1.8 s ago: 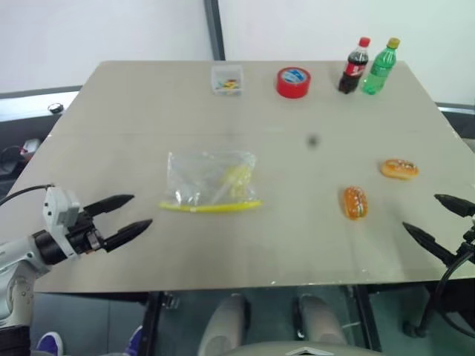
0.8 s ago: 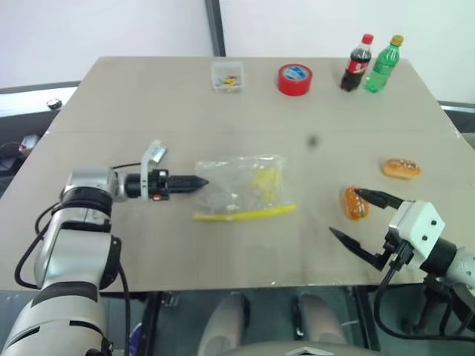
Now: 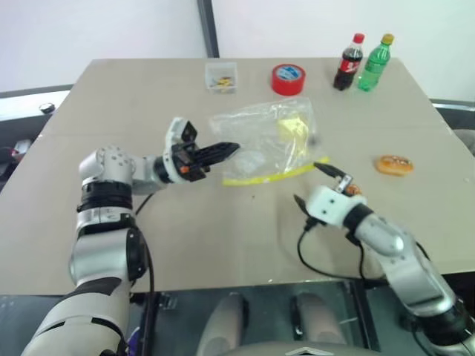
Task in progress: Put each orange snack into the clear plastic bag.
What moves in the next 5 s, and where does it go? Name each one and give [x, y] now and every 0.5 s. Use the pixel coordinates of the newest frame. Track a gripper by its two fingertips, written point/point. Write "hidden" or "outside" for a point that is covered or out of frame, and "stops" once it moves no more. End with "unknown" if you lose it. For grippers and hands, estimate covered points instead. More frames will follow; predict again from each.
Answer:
clear plastic bag with yellow zipper: [269, 142] [269, 142] [276, 143] [267, 149] [264, 150] [265, 146] [269, 148] [271, 152] stops
left gripper: [240, 145]/[238, 148] [242, 149]/[240, 151] [229, 152]/[236, 157] [259, 162]/[266, 174] [271, 162]/[277, 177] [270, 158]/[273, 165] [260, 153]/[261, 157] [254, 152]/[255, 157] stops
right gripper: [294, 195]/[314, 164] [298, 156]/[311, 139] [318, 128]/[323, 122] [307, 129]/[311, 124] [301, 129]/[305, 125] [301, 129]/[305, 125] [309, 143]/[314, 140] [300, 149]/[306, 144] [290, 146]/[298, 136] [284, 149]/[291, 137] [279, 155]/[286, 142]

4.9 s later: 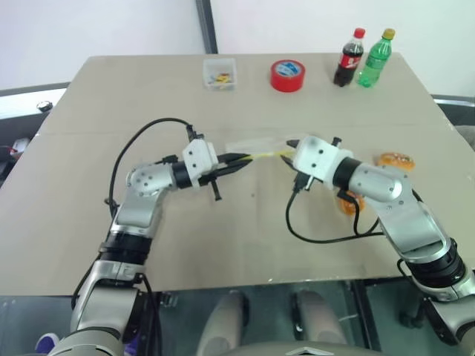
left gripper: [251, 154]/[253, 159] [252, 156]/[253, 160] [252, 157]/[254, 162] [252, 157]/[254, 162] [255, 163]/[256, 168] [250, 159]/[251, 164] [249, 156]/[251, 161] [250, 156]/[252, 160] [250, 160]/[252, 164] [250, 164]/[252, 168] [246, 160]/[248, 166]
right gripper: [281, 155]/[286, 142] [279, 156]/[285, 143] [278, 157]/[284, 144] [278, 158]/[283, 145] [282, 159]/[287, 145] [304, 156]/[311, 145] [300, 153]/[306, 147] [293, 152]/[298, 147] [287, 161]/[294, 145] [281, 170]/[290, 142] [305, 183]/[322, 163]

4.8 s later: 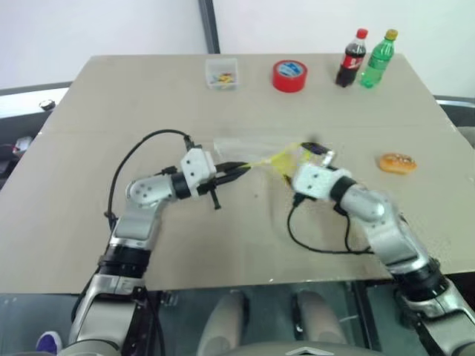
clear plastic bag with yellow zipper: [263, 154] [260, 147] [260, 148] [258, 151] [258, 162] [257, 161] [253, 157] [251, 158] [249, 157] [244, 162] [240, 167]
orange bread roll: hidden [352, 198] [349, 182] [298, 162] [284, 158] [269, 162] [265, 158] [263, 159] [260, 157] [257, 160] [255, 163]
orange bread roll: [396, 162] [396, 162] [396, 162] [396, 162] [396, 162] [396, 162] [396, 162] [383, 158] [323, 159] [296, 159] [269, 158]
left gripper: [249, 162]/[251, 168] [243, 157]/[245, 162] [243, 156]/[246, 161] [250, 164]/[252, 168] [252, 179]/[253, 184] [249, 174]/[251, 178] [246, 167]/[248, 172] [242, 169]/[245, 174] [241, 168]/[244, 172] [243, 177]/[244, 182] [244, 186]/[245, 191]
right gripper: [284, 175]/[301, 144] [336, 195]/[355, 191] [339, 191]/[357, 185] [295, 174]/[311, 161] [287, 170]/[302, 153] [306, 176]/[326, 150] [381, 171]/[406, 149] [375, 167]/[393, 153] [319, 167]/[334, 157] [294, 170]/[307, 158] [268, 173]/[281, 158]

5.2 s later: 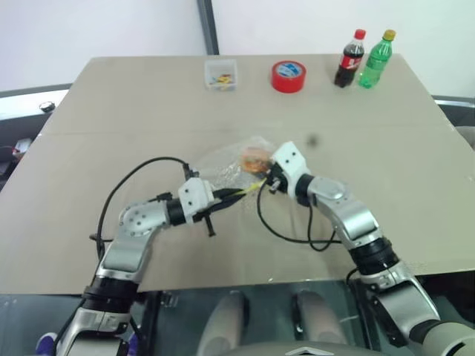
clear plastic bag with yellow zipper: [238, 169] [239, 168] [243, 165] [245, 165] [277, 139] [294, 158] [288, 166] [285, 167] [285, 167] [286, 167] [288, 165]
orange bread roll: [254, 164] [252, 167] [251, 168] [251, 168] [284, 148] [298, 160] [294, 168] hidden hidden hidden hidden
orange bread roll: [258, 158] [257, 159] [258, 159] [258, 158] [303, 138] [318, 159] [311, 169] hidden hidden [307, 171] [310, 171]
left gripper: [244, 190]/[246, 194] [240, 182]/[242, 186] [233, 168]/[237, 173] [233, 167]/[238, 172] [247, 127]/[251, 131] [259, 156]/[262, 160] [256, 170]/[258, 174] [256, 172]/[257, 177] [256, 172]/[258, 176] [257, 170]/[258, 174] [258, 166]/[259, 170]
right gripper: [258, 174]/[270, 159] [268, 176]/[283, 157] [286, 176]/[303, 151] [286, 163]/[291, 149] [321, 113]/[323, 106] [340, 155]/[342, 148] [311, 183]/[318, 162] [273, 175]/[278, 159] [269, 176]/[272, 162] [274, 177]/[277, 164] [291, 174]/[293, 165]

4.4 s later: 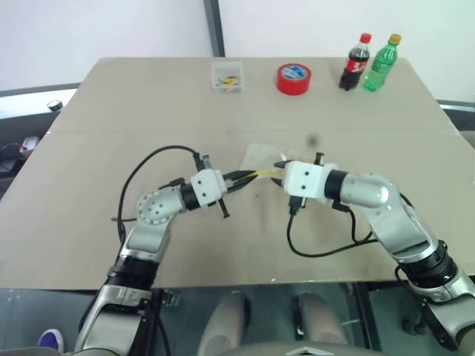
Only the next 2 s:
clear plastic bag with yellow zipper: [285, 167] [288, 166] [291, 162] [296, 150] [289, 130]
orange bread roll: hidden hidden [295, 168] [294, 158] [290, 135]
orange bread roll: [307, 171] [309, 171] [312, 169] [314, 158] [312, 133]
left gripper: [257, 171]/[258, 175] [258, 166]/[259, 171] [258, 158]/[259, 162] [255, 131]/[258, 136] [248, 114]/[250, 119]
right gripper: [270, 178]/[274, 164] [288, 175]/[290, 165] [308, 167]/[309, 161] [340, 140]/[343, 134] [340, 117]/[344, 112]

